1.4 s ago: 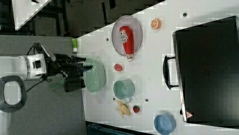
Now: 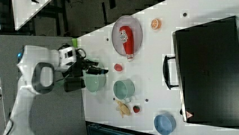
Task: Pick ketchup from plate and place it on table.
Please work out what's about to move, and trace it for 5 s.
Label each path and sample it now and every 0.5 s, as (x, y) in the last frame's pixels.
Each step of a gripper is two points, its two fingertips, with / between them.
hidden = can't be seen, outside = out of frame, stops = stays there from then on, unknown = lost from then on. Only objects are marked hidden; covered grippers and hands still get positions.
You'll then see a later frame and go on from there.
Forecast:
red ketchup bottle: (127, 41) (127, 41) (127, 41) (127, 41) (127, 41) (127, 41) (126, 41) (106, 42) (91, 46) (108, 61) (123, 74)
black robot gripper: (108, 71)/(98, 64) (117, 61)/(106, 59) (126, 53)/(115, 54) (132, 48)/(122, 49) (131, 43)/(121, 45) (131, 41)/(123, 43) (131, 42)/(122, 43) (112, 44)/(102, 45) (97, 49)/(87, 49) (113, 65)/(103, 64) (127, 78)/(117, 76)

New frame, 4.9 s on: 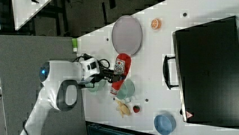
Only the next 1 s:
red ketchup bottle: (120, 73) (131, 76) (142, 78)
black robot gripper: (125, 78)/(115, 75) (133, 81)/(123, 77) (141, 84)/(131, 78)

